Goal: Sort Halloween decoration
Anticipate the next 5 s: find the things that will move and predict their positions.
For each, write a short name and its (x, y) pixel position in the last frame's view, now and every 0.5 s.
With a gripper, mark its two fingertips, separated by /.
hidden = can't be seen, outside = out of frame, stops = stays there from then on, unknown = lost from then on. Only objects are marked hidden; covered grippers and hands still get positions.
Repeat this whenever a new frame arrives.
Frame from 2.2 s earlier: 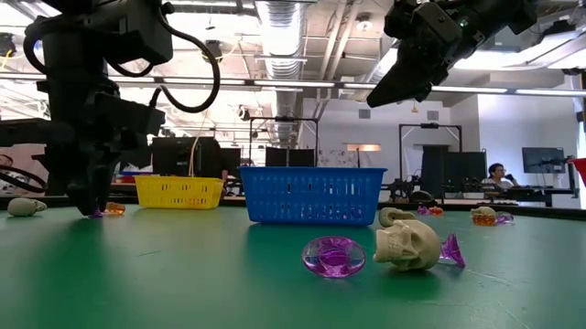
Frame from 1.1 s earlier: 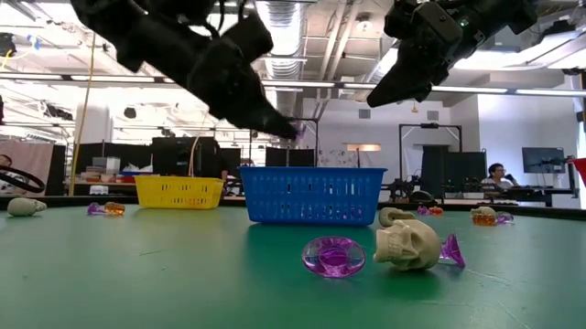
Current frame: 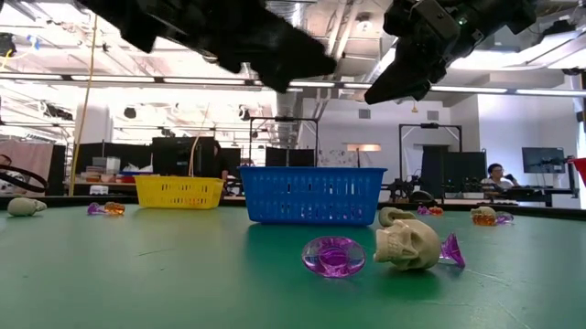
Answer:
purple plastic gem: (308, 213) (308, 213) (308, 213) (302, 213) (291, 213) (288, 213) stops
blue plastic basket: (312, 195) (312, 195) (312, 195) (307, 195) (296, 195) (292, 195) stops
small beige skull: (396, 218) (396, 218) (396, 218) (396, 218) (396, 218) (396, 218) (397, 218) (382, 213) (335, 206) (269, 221) (269, 221)
robot's left gripper: (336, 67)/(327, 53) (420, 116)/(416, 117) (444, 177)/(441, 185) (425, 199)/(421, 207) (413, 209)/(408, 217) (399, 213)/(394, 220) (396, 234)/(390, 242) (411, 214)/(409, 216) (526, 114)/(526, 115) (379, 143)/(376, 144) (250, 145)/(237, 142)
robot's right gripper: (367, 97)/(367, 101) (382, 105)/(382, 109) (410, 107)/(410, 110) (411, 110)/(412, 113) (412, 114)/(413, 116) (416, 118)/(417, 119) (429, 127)/(430, 128) (433, 129)/(434, 130) (429, 111)/(431, 112) (432, 115)/(435, 116) (435, 114)/(437, 115)

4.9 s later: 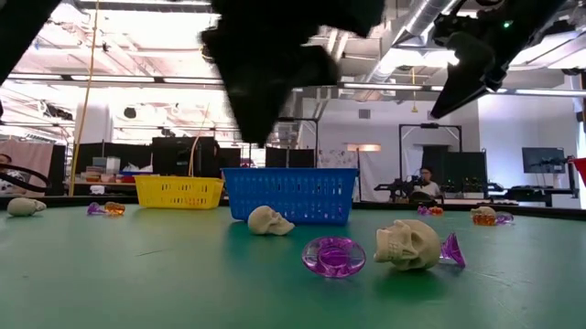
robot's left gripper: (262, 144)/(251, 141) (284, 156)/(274, 151) (285, 197)/(273, 200) (282, 235)/(269, 244) (276, 236)/(271, 239) (511, 59)/(521, 50) outside outside (468, 82)/(476, 88) (384, 50)/(382, 50) (255, 53)/(253, 54)
robot's right gripper: (432, 115)/(435, 116) (467, 124)/(468, 126) (471, 117)/(471, 120) (470, 118)/(470, 120) (470, 117)/(470, 120) (469, 116)/(469, 119) (469, 116)/(469, 119) (467, 114)/(467, 117) (443, 92)/(444, 96) (429, 76)/(430, 82) (436, 78)/(434, 83)

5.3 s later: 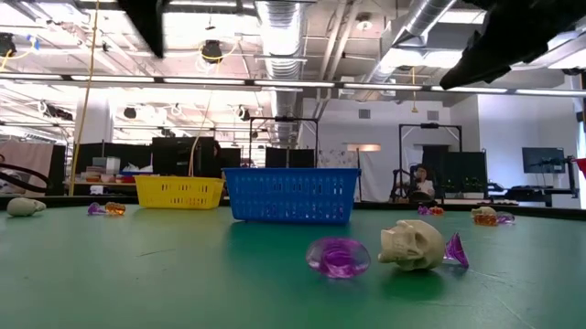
orange plastic pumpkin: (114, 209) (114, 209) (114, 209) (114, 209) (114, 209) (130, 201) (168, 179) (206, 158) (199, 157) (193, 192) (192, 201)
robot's left gripper: (167, 59)/(166, 58) (95, 144)/(96, 145) (124, 151)/(125, 152) (123, 186)/(123, 188) (120, 208)/(120, 211) (117, 212)/(118, 214) (126, 207)/(128, 208) (208, 152)/(211, 153) (198, 159)/(202, 160) (192, 158)/(203, 160) (248, 129)/(258, 126)
robot's right gripper: (444, 82)/(441, 86) (441, 86)/(439, 90) (443, 89)/(440, 93) (444, 92)/(442, 95) (444, 92)/(442, 95) (444, 92)/(442, 95) (444, 92)/(442, 95) (444, 92)/(442, 95) (445, 93)/(443, 96) (446, 94)/(443, 97) (426, 106)/(426, 108)

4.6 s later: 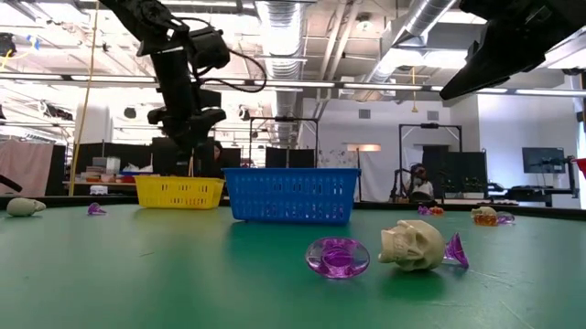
orange plastic pumpkin: (436, 211) (436, 211) (436, 211) (439, 210) (428, 201) (417, 191) (294, 143) (196, 159) (198, 201) stops
purple plastic gem: (422, 210) (422, 210) (422, 210) (422, 210) (414, 210) (406, 210) stops
robot's left gripper: (194, 157)/(205, 159) (258, 112)/(266, 106) (262, 94)/(267, 87) (265, 91)/(267, 82) (265, 91)/(267, 82) (265, 91)/(267, 83) (238, 101)/(242, 96) (203, 84)/(206, 78) (197, 90)/(200, 87) (195, 95)/(198, 91) (196, 95)/(199, 92)
robot's right gripper: (445, 93)/(442, 96) (416, 111)/(417, 113) (433, 175)/(444, 176) (427, 210)/(445, 211) (431, 221)/(443, 220) (408, 192)/(418, 193) (288, 140)/(296, 146) (191, 153)/(200, 157) (197, 146)/(214, 152) (324, 119)/(329, 125) (451, 162)/(451, 164)

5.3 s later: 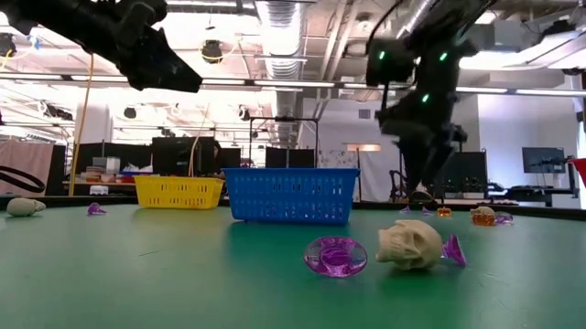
purple plastic gem: (427, 211) (420, 211) (413, 212) (390, 211) (354, 209) stops
robot's right gripper: (414, 189)/(428, 186) (418, 214)/(432, 209) (419, 215)/(425, 213) (416, 203)/(417, 203) (365, 184)/(370, 185) (395, 199)/(404, 198) (404, 216)/(412, 214) (410, 201)/(418, 200) (411, 209)/(419, 208) (416, 212)/(421, 211) (416, 207)/(418, 206)

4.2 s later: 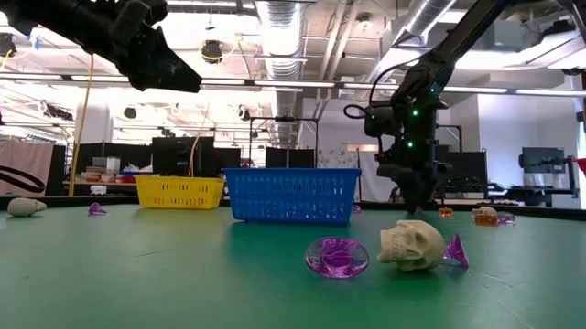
purple plastic gem: (418, 211) (413, 205) (408, 198) (355, 163) (301, 127) (304, 158) (307, 189) (309, 214) stops
robot's left gripper: (202, 88)/(203, 81) (202, 88)/(203, 82) (202, 88)/(203, 82) (202, 88)/(203, 82) (202, 87)/(204, 80) (202, 88)/(204, 79) (240, 90)/(245, 82) (317, 160)/(326, 158) (314, 200)/(317, 204) (308, 202)/(309, 204) (308, 202)/(312, 203)
robot's right gripper: (412, 216)/(420, 213) (418, 212)/(421, 211) (405, 197)/(407, 197) (319, 137)/(320, 140) (304, 125)/(306, 128) (321, 123)/(326, 133) (383, 95)/(383, 105) (403, 85)/(401, 100) (421, 98)/(415, 112) (431, 92)/(422, 108) (418, 99)/(414, 114)

